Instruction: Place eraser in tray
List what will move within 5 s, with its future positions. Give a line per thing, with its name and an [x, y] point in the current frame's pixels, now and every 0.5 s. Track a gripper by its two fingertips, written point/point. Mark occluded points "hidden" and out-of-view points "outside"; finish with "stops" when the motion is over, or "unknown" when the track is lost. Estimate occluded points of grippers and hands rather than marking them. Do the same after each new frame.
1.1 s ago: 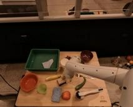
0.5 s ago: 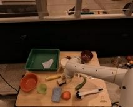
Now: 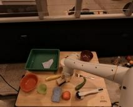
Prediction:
wooden eraser with black felt: [62, 81] [61, 78] [59, 76] [58, 74] [56, 72] [55, 70] [53, 68] [52, 65] [51, 64] stops
robot's right gripper: [65, 81]/[64, 80] [63, 79]/[63, 78] [62, 78]/[62, 77] [60, 77]/[59, 76] [60, 72]/[59, 72] [59, 70]/[58, 69] [57, 67]/[56, 66] [55, 65]/[55, 65] [53, 64]/[53, 64] [52, 64]/[51, 63] [51, 64]/[50, 63]

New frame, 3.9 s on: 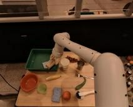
wooden eraser with black felt: [51, 64] [50, 64] [50, 63] [50, 63] [50, 63] [49, 63] [49, 63] [49, 62] stops
robot's right gripper: [54, 64]/[53, 64] [52, 64]/[51, 63] [51, 64]/[50, 63] [51, 63]/[50, 63] [51, 64]/[50, 63] [50, 63]/[50, 63] [50, 63]/[50, 63] stops

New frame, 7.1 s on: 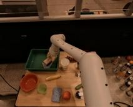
wooden eraser with black felt: [48, 61] [48, 61] [48, 61] [49, 61] [51, 62] stops
robot's right gripper: [51, 62]/[50, 61] [51, 62]/[50, 61] [52, 63]/[48, 59] [55, 64]/[46, 57] [55, 64]/[46, 56] stops

